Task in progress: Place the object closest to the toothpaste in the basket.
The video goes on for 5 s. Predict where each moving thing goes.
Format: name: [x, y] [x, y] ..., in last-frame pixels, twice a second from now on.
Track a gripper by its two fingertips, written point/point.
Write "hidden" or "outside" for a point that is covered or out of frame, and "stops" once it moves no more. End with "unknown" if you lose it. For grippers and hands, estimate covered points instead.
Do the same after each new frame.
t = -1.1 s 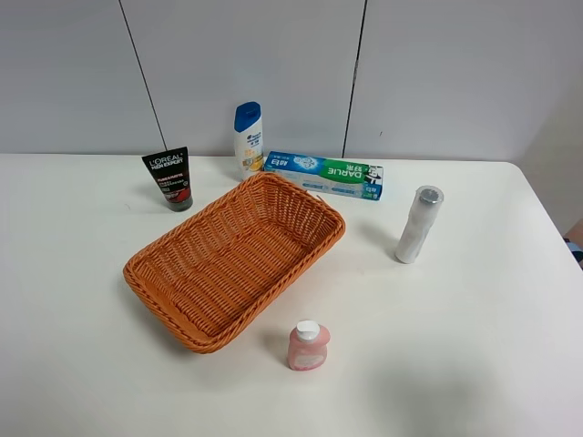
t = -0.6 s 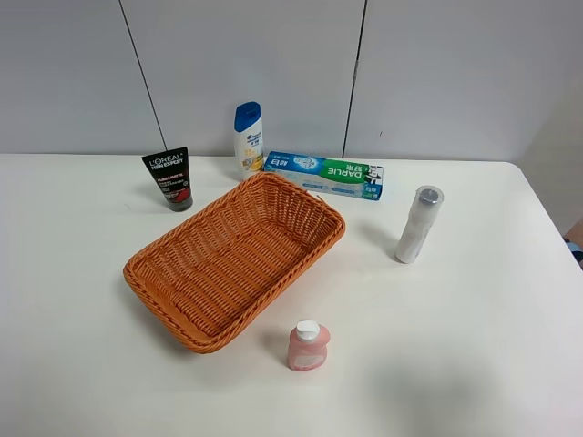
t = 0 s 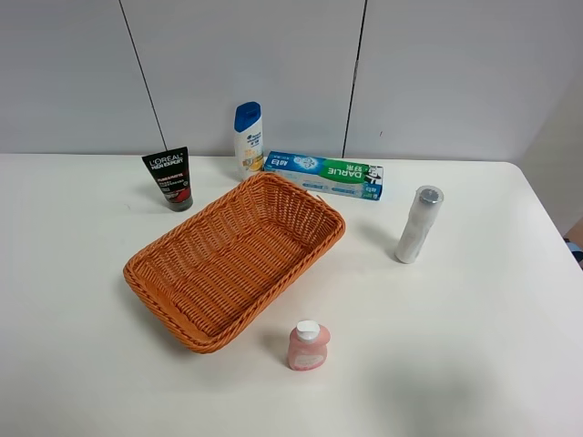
white shampoo bottle with blue cap: [249, 140] [249, 140] [249, 140] [249, 140] [249, 140] [249, 140] [248, 138] [238, 121] [215, 60] [227, 190] [216, 253]
black robot gripper: outside [57, 47]/[38, 27] [210, 90]/[194, 72] [236, 103]/[219, 88] [261, 116]/[244, 104] [272, 125]/[254, 115] [271, 125]/[255, 117] [263, 109]/[248, 100] [246, 33]/[233, 25] [267, 165]/[253, 157] [251, 235]/[244, 219]

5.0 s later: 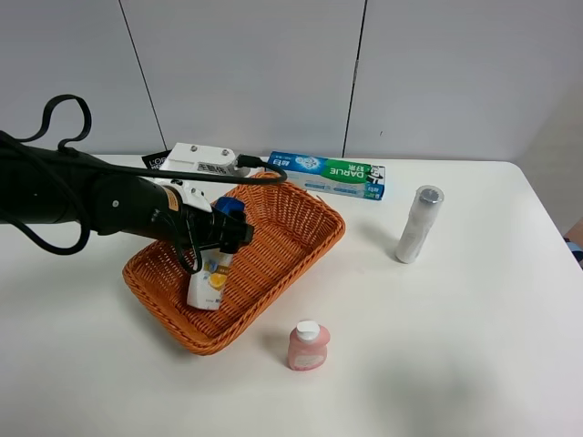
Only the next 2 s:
white shampoo bottle with blue cap: [216, 253] [226, 254] [236, 255] stops

